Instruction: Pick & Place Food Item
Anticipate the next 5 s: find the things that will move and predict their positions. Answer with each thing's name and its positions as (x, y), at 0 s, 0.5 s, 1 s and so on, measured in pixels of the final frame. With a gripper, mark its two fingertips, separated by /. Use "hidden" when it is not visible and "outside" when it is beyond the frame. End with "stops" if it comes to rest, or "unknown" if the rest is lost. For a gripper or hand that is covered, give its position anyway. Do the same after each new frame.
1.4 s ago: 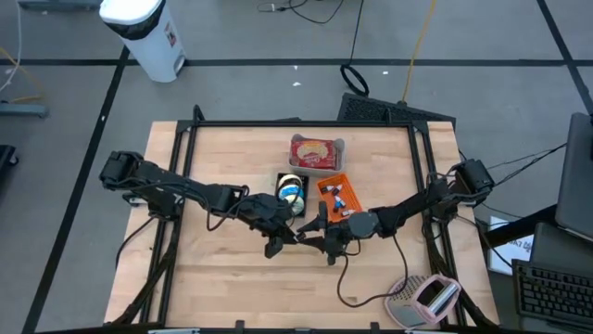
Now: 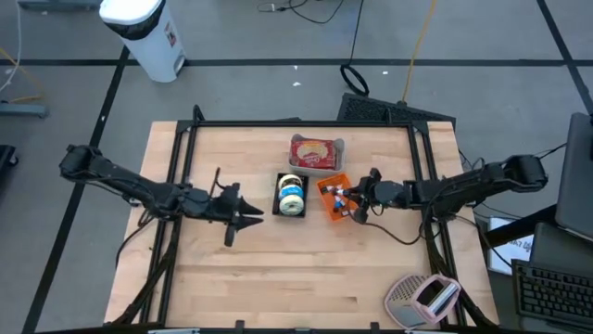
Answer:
robot's left gripper: (265, 214)/(264, 221) (261, 213)/(261, 220) (246, 203)/(245, 210) (235, 200)/(234, 207) (231, 193)/(232, 200) stops
robot's right gripper: (342, 191)/(343, 189) (339, 196)/(343, 187) (355, 209)/(353, 197) (381, 203)/(378, 191) (384, 200)/(382, 188) (378, 209)/(375, 197) stops

